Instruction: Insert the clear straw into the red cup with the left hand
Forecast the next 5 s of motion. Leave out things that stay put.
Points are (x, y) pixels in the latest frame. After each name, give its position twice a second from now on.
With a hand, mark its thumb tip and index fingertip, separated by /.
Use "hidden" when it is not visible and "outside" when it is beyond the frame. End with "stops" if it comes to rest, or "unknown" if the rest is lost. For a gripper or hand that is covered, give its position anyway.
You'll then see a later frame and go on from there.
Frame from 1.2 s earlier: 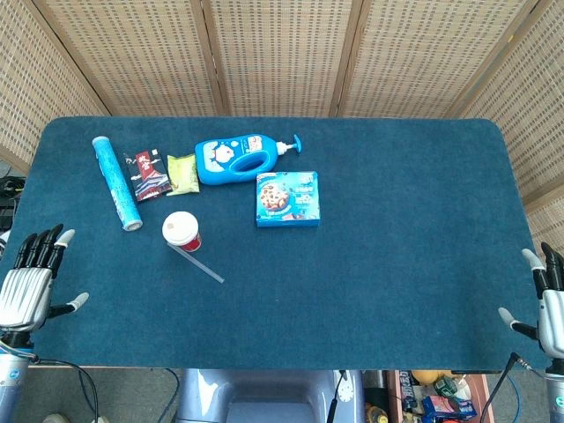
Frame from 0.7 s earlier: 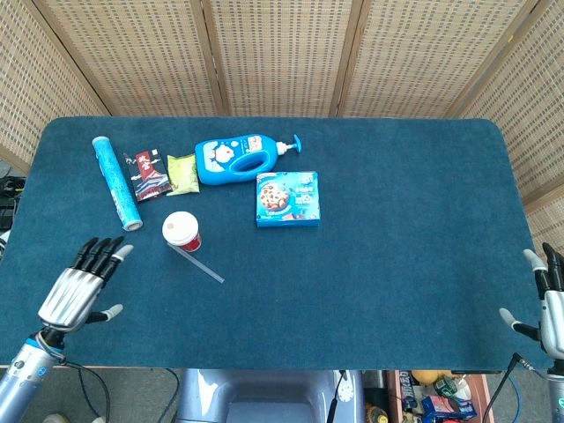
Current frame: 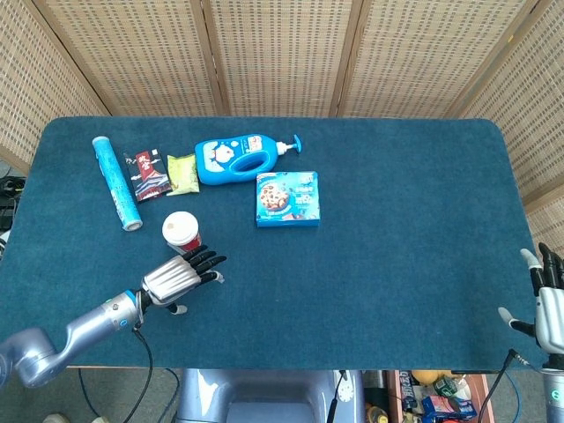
clear straw: (196, 263) (196, 263) (196, 263) (196, 263) (196, 263) (196, 263) (200, 262) (211, 264) (223, 265) (209, 248) (180, 220)
left robot hand: (185, 309)/(222, 280) (202, 291)/(222, 273) (209, 282)/(222, 270) (213, 283)/(223, 272) (215, 284)/(224, 275) (218, 282)/(223, 277) (221, 279)/(225, 277) (230, 282)/(235, 279) (240, 283)/(245, 281) (217, 260)/(222, 257) (174, 221)/(178, 217)

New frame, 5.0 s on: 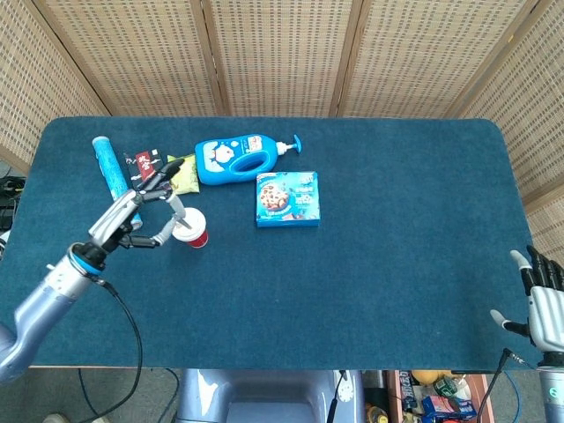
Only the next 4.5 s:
clear straw: (180, 220) (159, 210) (168, 207) (171, 209) (175, 212) (177, 215) (178, 218) (177, 219) (179, 226) (179, 226)
left robot hand: (174, 221)/(178, 217) (151, 204)/(158, 199) (161, 199)/(169, 194) (166, 200)/(173, 195) (169, 202)/(177, 197) (172, 204)/(179, 199) (174, 207)/(181, 203) (170, 209)/(178, 205) (169, 219)/(169, 171) (137, 236)/(127, 173)

